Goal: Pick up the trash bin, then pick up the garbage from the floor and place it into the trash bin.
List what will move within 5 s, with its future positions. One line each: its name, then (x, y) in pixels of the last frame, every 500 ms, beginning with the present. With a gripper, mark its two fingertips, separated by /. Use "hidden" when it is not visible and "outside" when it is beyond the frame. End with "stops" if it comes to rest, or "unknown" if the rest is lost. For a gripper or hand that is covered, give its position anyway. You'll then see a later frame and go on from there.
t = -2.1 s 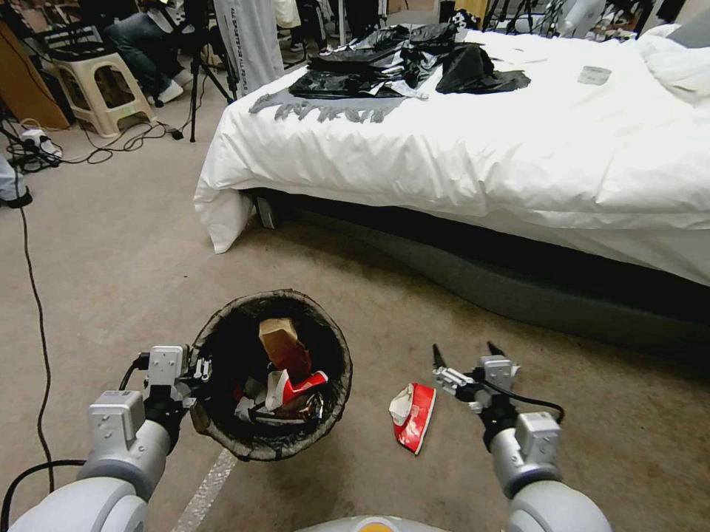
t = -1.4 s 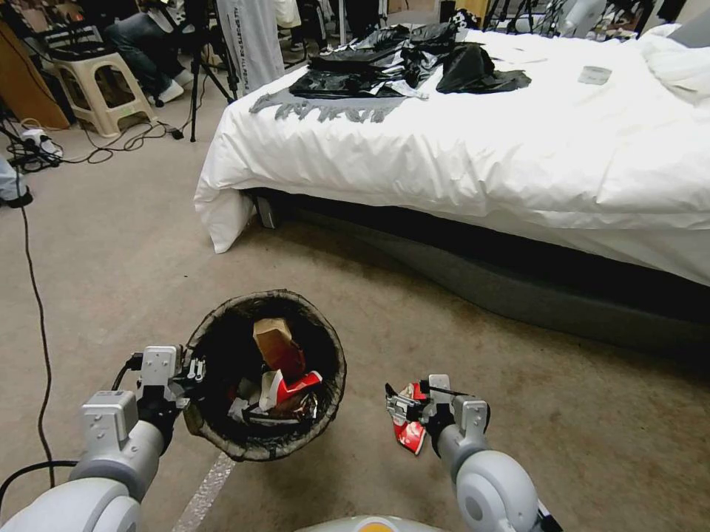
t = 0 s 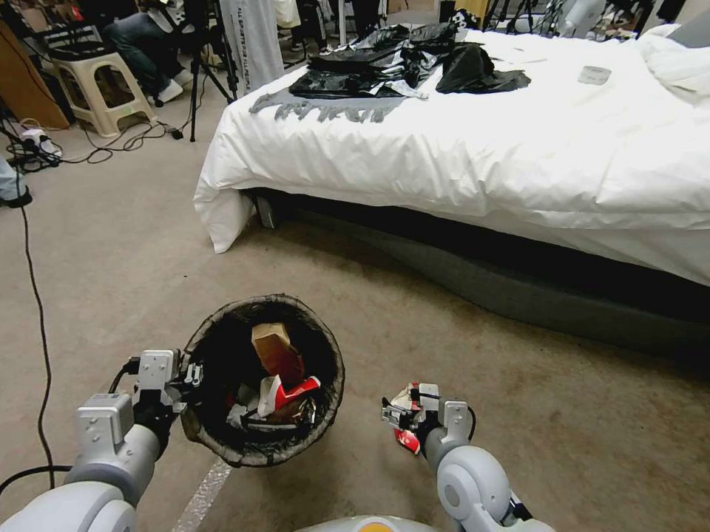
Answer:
crumpled red and white paper container: (413, 417) (413, 417) (413, 417) (413, 417) (413, 417) (412, 417) (411, 415) (415, 396) (422, 365) (410, 292) (348, 290)
robot's right gripper: (426, 402)/(384, 400) (428, 406)/(387, 404) (430, 406)/(389, 405) (429, 403)/(390, 401) (429, 402)/(391, 400) (423, 400)/(395, 399) (412, 398)/(405, 398) (409, 399)/(409, 399) (421, 367)/(421, 367) (411, 269)/(411, 269) (333, 252)/(333, 253)

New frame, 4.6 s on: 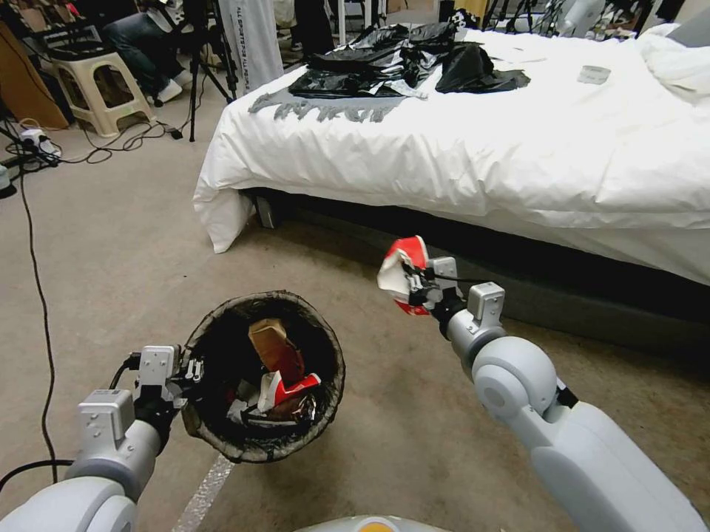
crumpled red and white paper container: (406, 275) (333, 294) (261, 313) (260, 346) (269, 354) (285, 347) (295, 346) (292, 356) (302, 378) stops
robot's right gripper: (401, 261)/(401, 262) (319, 259)/(319, 259) (257, 308)/(257, 308) (264, 335)/(255, 344) (293, 313)/(258, 346) (331, 273)/(282, 314) (341, 281)/(291, 322) (338, 298)/(291, 334) (339, 331)/(288, 354) (341, 327)/(289, 347) (344, 293)/(291, 320)

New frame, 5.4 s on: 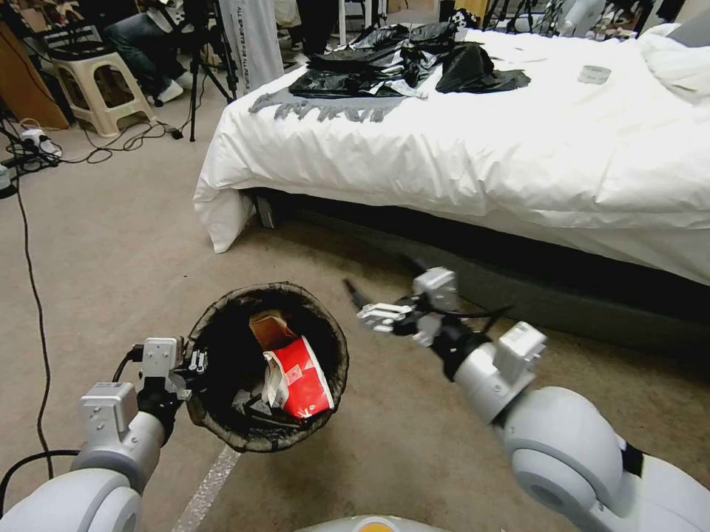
robot's right gripper: (398, 256)/(344, 283) (510, 255)/(449, 269) (561, 289)/(493, 294) (550, 291)/(484, 296) (538, 291)/(475, 295) (536, 291)/(474, 295) (534, 291)/(472, 294) (533, 291)/(472, 294) (532, 288)/(471, 290) stops

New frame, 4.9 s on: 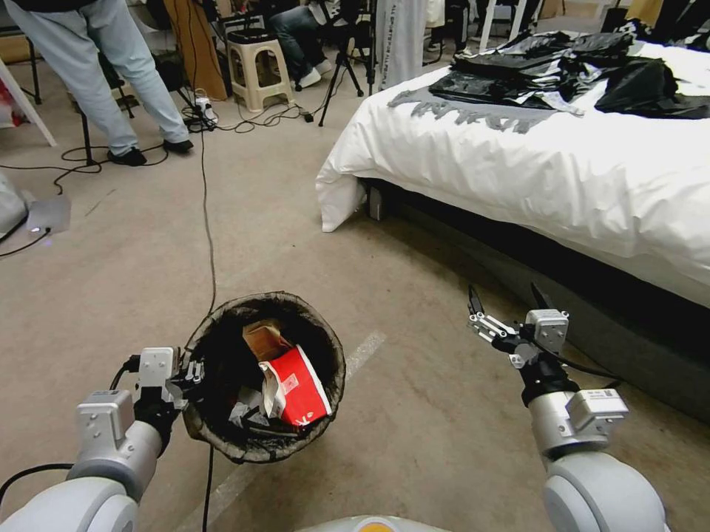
trash bin with black liner: (264, 377) (266, 376) (268, 374) (238, 358) (192, 342) (188, 349) (184, 357) (196, 377) (206, 399) (209, 415) (209, 419)
crumpled red and white paper container: (294, 386) (296, 385) (299, 382) (270, 364) (223, 347) (210, 359) (197, 371) (205, 390) (214, 411) (215, 429) (217, 433)
robot's left gripper: (200, 344)/(201, 344) (201, 344)/(202, 344) (204, 345)/(205, 345) (179, 342)/(180, 342) (81, 326)/(81, 326) (51, 333)/(51, 333) (98, 358)/(98, 358) (130, 377)/(130, 376) (142, 397)/(142, 396) (146, 422)/(146, 422) (149, 431)/(152, 428)
robot's right gripper: (532, 285)/(472, 287) (532, 286)/(471, 287) (529, 289)/(470, 289) (529, 295)/(470, 295) (527, 299)/(469, 299) (522, 302)/(465, 301) (522, 304)/(465, 302) (523, 305)/(466, 304) (522, 307)/(465, 306) stops

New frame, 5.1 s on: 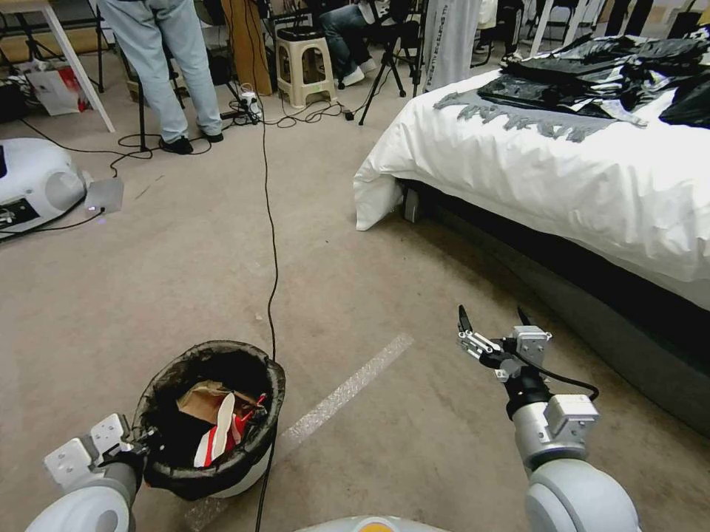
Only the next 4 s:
robot's left gripper: (147, 432)/(154, 427) (132, 442)/(170, 416) (105, 427)/(164, 392) (59, 354)/(131, 331) (64, 314)/(147, 306) (73, 327)/(155, 320) stops

